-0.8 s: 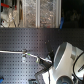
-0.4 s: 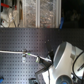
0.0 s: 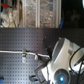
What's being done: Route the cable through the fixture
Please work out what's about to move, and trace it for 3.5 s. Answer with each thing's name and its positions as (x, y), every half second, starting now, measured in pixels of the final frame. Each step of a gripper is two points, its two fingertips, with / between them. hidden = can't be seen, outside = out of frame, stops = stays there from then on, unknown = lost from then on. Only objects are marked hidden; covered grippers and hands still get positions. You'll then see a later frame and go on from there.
white cable with green mark: (40, 55) (39, 53) (39, 52) (39, 52) (39, 51) (39, 51) stops
robot's right gripper: (52, 59)/(53, 59) (48, 54)/(49, 54) (46, 51)/(47, 50) (45, 52)/(45, 52) (47, 53)/(47, 52) (45, 53)/(46, 53) (44, 53)/(45, 52) (45, 52)/(45, 52)

